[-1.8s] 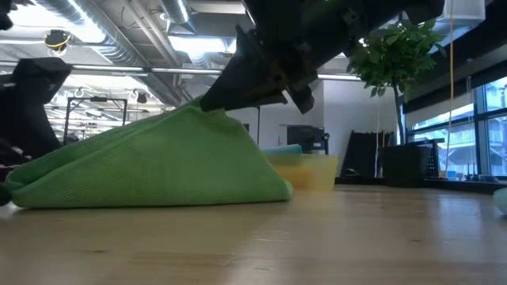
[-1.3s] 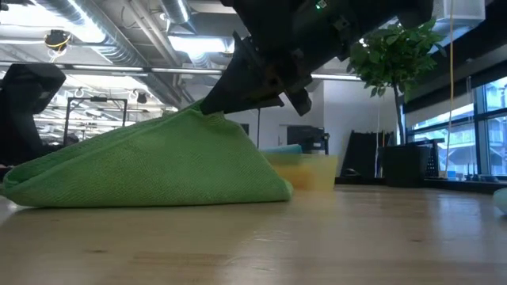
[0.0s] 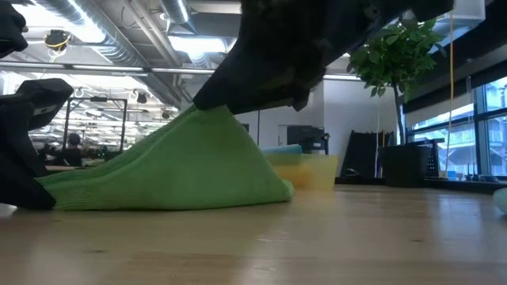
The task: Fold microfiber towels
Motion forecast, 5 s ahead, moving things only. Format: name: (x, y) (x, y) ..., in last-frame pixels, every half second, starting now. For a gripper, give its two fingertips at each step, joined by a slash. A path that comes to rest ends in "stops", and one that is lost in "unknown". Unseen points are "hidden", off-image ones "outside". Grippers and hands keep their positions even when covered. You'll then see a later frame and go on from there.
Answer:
green microfiber towel: (176, 170) (170, 189) (169, 193) (177, 176) (184, 159) (190, 150) (193, 154) (193, 153) (191, 153) (130, 141) (93, 170)
robot's left gripper: (53, 210)/(53, 210) (56, 214)/(56, 214) (54, 213)/(54, 213) (78, 186)/(78, 186) (113, 123)/(113, 123) (139, 98)/(139, 98) (145, 102)/(145, 102) (144, 104)/(144, 104) (137, 110)/(137, 110) outside outside
robot's right gripper: (197, 102)/(206, 110) (249, 139)/(255, 141) (286, 212)/(272, 183) (267, 214)/(261, 183) (190, 91)/(208, 92) (156, 42)/(192, 64) (187, 120)/(218, 121) (233, 154)/(250, 147) (243, 138)/(247, 136) (196, 87)/(197, 87) (145, 146)/(145, 146)

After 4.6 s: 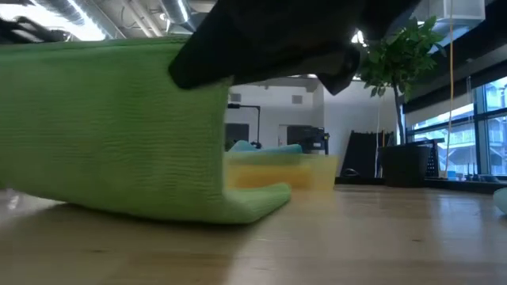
green microfiber towel: (115, 138) (87, 178) (135, 162) (168, 174) (177, 184) (164, 185) (158, 186) (158, 191) stops
robot's left gripper: outside outside (63, 82)/(63, 82) (132, 141)/(132, 141) (153, 155)/(153, 155) (153, 160)/(150, 161) (157, 117)/(152, 119) (136, 74)/(129, 72) (81, 65)/(64, 58) (70, 72)/(53, 65) (77, 86)/(62, 82)
robot's right gripper: (182, 73)/(183, 73) (147, 141)/(147, 142) (253, 100)/(253, 100) (262, 141)/(262, 141) (280, 182)/(281, 182) (272, 183)/(282, 180) (275, 131)/(288, 131) (235, 111)/(248, 114) (226, 160)/(227, 160) (229, 176)/(230, 176) (195, 114)/(196, 114)

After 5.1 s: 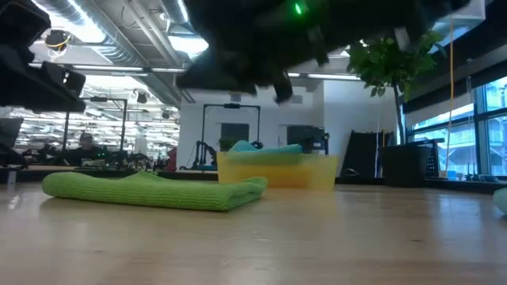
green microfiber towel: (155, 191) (155, 191) (155, 191) (155, 191) (155, 191) (155, 191) (155, 191) (154, 190) (154, 187) (140, 174) (111, 160)
robot's left gripper: (81, 105)/(68, 103) (103, 101)/(92, 101) (96, 39)/(82, 29) (135, 62)/(123, 56) (199, 161)/(183, 172) (222, 187)/(213, 207) (221, 191)/(212, 211) (228, 190)/(224, 208) (223, 216)/(223, 216) (170, 137)/(170, 137) (90, 89)/(90, 89)
robot's right gripper: (180, 85)/(181, 85) (159, 71)/(160, 72) (166, 47)/(166, 47) (255, 109)/(256, 109) (265, 103)/(265, 103) (261, 81)/(261, 82) (256, 86)/(256, 86) (256, 86)/(256, 86) (256, 87)/(257, 87) (246, 90)/(247, 92) (232, 180)/(225, 160)

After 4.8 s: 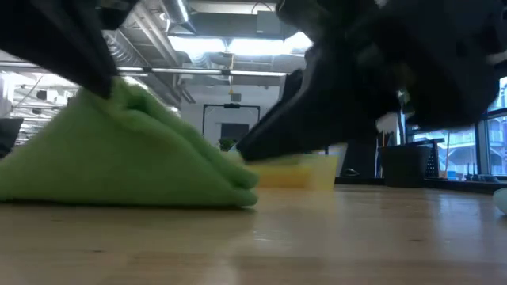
green microfiber towel: (119, 159) (100, 160) (106, 160) (149, 158) (191, 156) (212, 155) (163, 167) (119, 174) (102, 171) (97, 169) (96, 169)
robot's left gripper: (120, 91)/(120, 91) (72, 99)/(72, 99) (59, 84)/(59, 84) (60, 82)/(60, 82) (136, 101)/(136, 101) (187, 111)/(187, 111) (20, 94)/(20, 94) outside outside outside (30, 147)/outside
robot's right gripper: (243, 147)/(240, 143) (202, 220)/(200, 181) (207, 217)/(204, 185) (207, 203)/(206, 195) (258, 159)/(258, 159) (313, 147)/(313, 147) (264, 192)/(264, 192) (210, 139)/(210, 139) (178, 126)/(178, 126) (177, 135)/(177, 135) (176, 136)/(176, 136)

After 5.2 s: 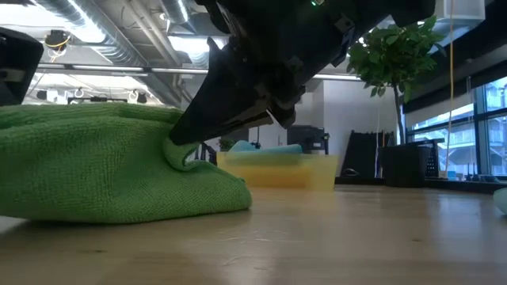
green microfiber towel: (95, 169) (97, 167) (112, 165) (135, 168) (156, 170) (170, 174) (201, 150) (215, 169) (227, 181) (227, 183) (227, 186)
robot's left gripper: (37, 148)/outside outside outside (37, 121)/(37, 121) (101, 139)/(101, 139) (119, 139)/(119, 139) (123, 94)/(123, 94) (164, 135)/(164, 135) (184, 155)/(184, 155) (184, 164)/(182, 165) (195, 142)/(194, 144)
robot's right gripper: (176, 136)/(176, 136) (193, 153)/(193, 153) (225, 127)/(225, 128) (222, 143)/(223, 143) (210, 116)/(210, 117) (218, 149)/(218, 150) (286, 97)/(286, 97) (289, 147)/(289, 147) (295, 162)/(295, 162) (292, 168)/(296, 170) (290, 112)/(297, 120)

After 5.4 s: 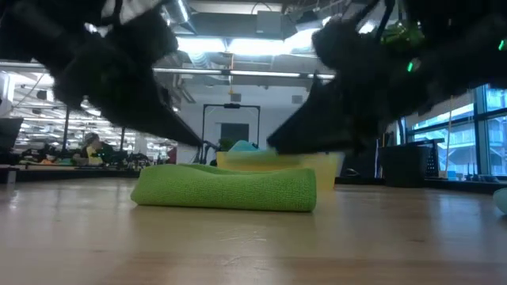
green microfiber towel: (226, 188) (226, 188) (226, 188) (224, 188) (223, 188) (223, 185) (220, 185) (220, 187) (213, 181) (213, 171) (212, 163)
robot's left gripper: (200, 140)/(198, 141) (206, 186)/(206, 190) (175, 125)/(164, 127) (189, 116)/(163, 125) (227, 174)/(211, 205) (235, 171)/(225, 202) (222, 201)/(217, 212) (219, 211)/(219, 211) (221, 187)/(221, 187) (228, 190)/(228, 190) (235, 150)/(235, 150)
robot's right gripper: (269, 138)/(276, 144) (265, 187)/(274, 189) (265, 188)/(274, 190) (264, 189)/(273, 192) (263, 191)/(273, 195) (261, 193)/(271, 198) (262, 194)/(271, 198) (265, 153)/(272, 157) (299, 150)/(296, 147) (256, 195)/(260, 157) (257, 210)/(263, 166)

